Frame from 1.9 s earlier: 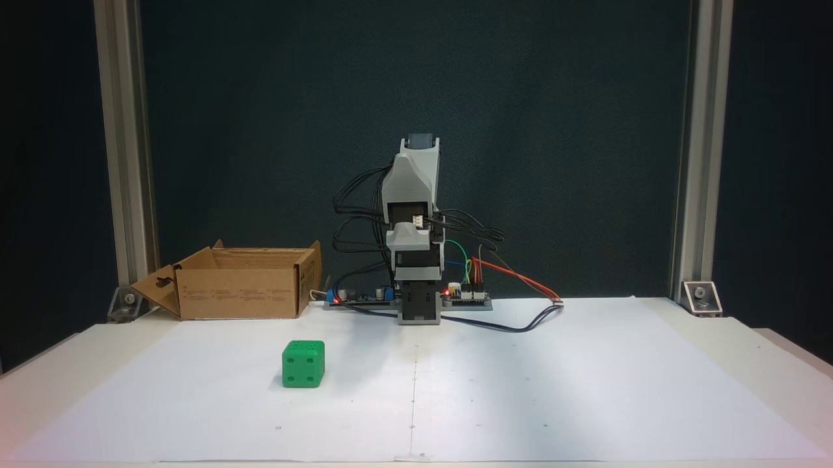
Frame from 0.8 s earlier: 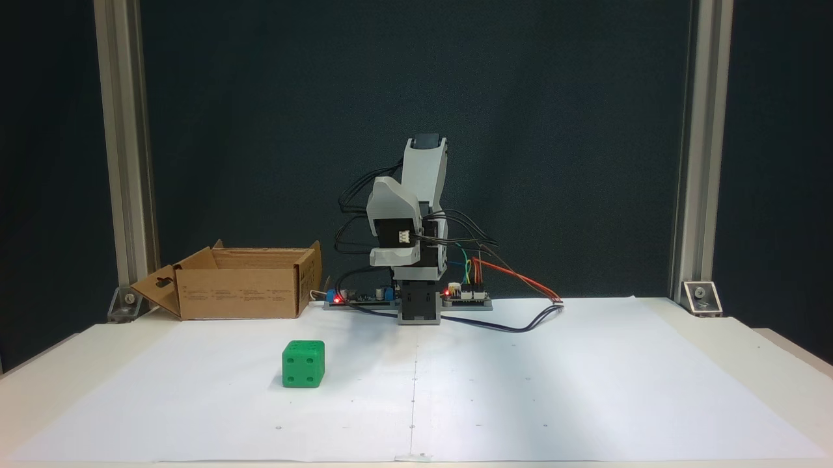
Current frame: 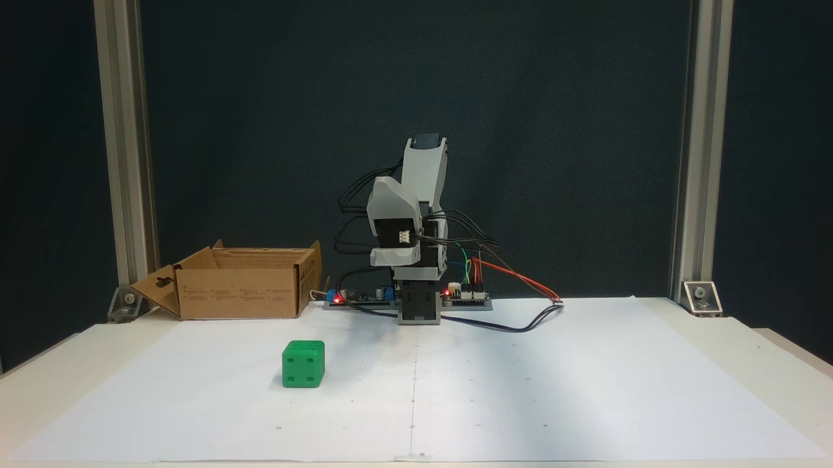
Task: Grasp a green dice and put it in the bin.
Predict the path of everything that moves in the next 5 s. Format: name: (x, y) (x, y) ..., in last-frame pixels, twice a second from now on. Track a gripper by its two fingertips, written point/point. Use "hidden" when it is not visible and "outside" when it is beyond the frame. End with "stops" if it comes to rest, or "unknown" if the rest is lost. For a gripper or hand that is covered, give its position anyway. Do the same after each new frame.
gripper: (399, 149)/(398, 201) (406, 153)/(406, 205) (405, 125)/(408, 188) (364, 178)/(378, 226) (329, 250)/(346, 257) (284, 258)/(301, 265) (265, 290)/(287, 290) (271, 317)/(291, 313) (281, 347)/(295, 340) (280, 371)/(293, 361) (277, 395)/(291, 382)

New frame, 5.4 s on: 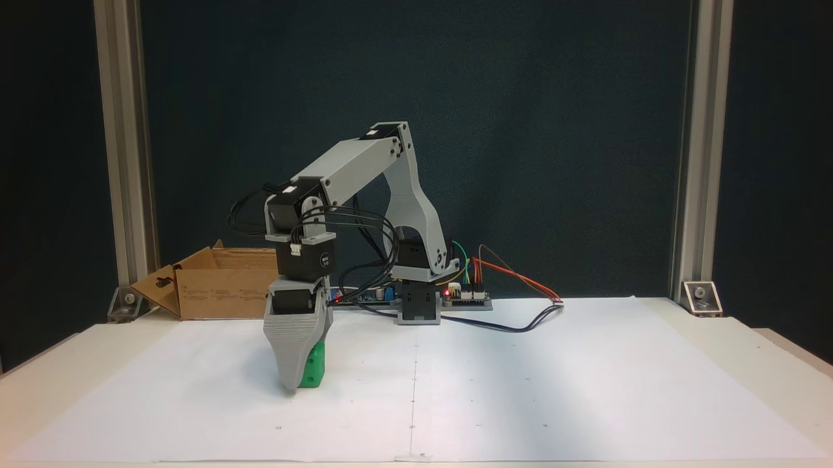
green dice: (303, 364) (303, 364) (305, 363) (319, 289) (295, 194) (243, 181) (232, 220) hidden hidden hidden hidden
gripper: (276, 402)/(290, 388) (272, 402)/(286, 390) (275, 400)/(282, 394) (288, 319)/(294, 319) (248, 155)/(264, 173) (190, 148)/(207, 165) (174, 201)/(190, 214) (194, 242)/(213, 250) (154, 177)/(187, 205) (196, 28)/(217, 91) (392, 122)/(400, 183)

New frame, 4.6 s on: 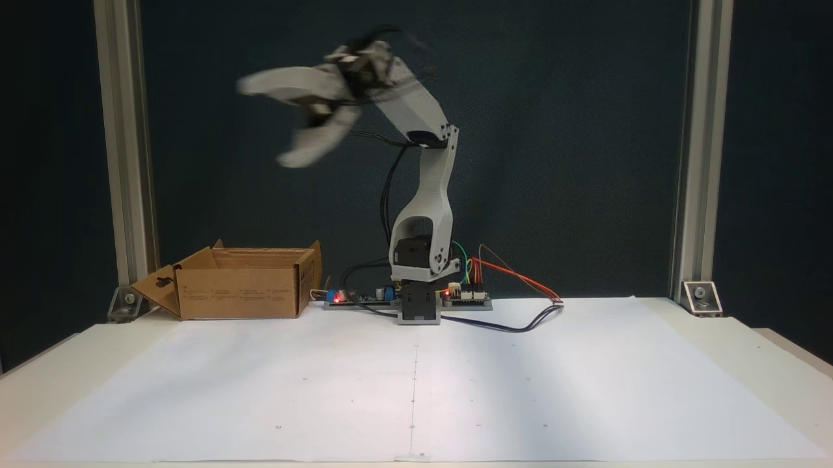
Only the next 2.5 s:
gripper: (249, 30)/(269, 96) (397, 145)/(404, 204) (409, 159)/(414, 221) (411, 156)/(415, 215) (413, 129)/(415, 175) (413, 121)/(416, 164)

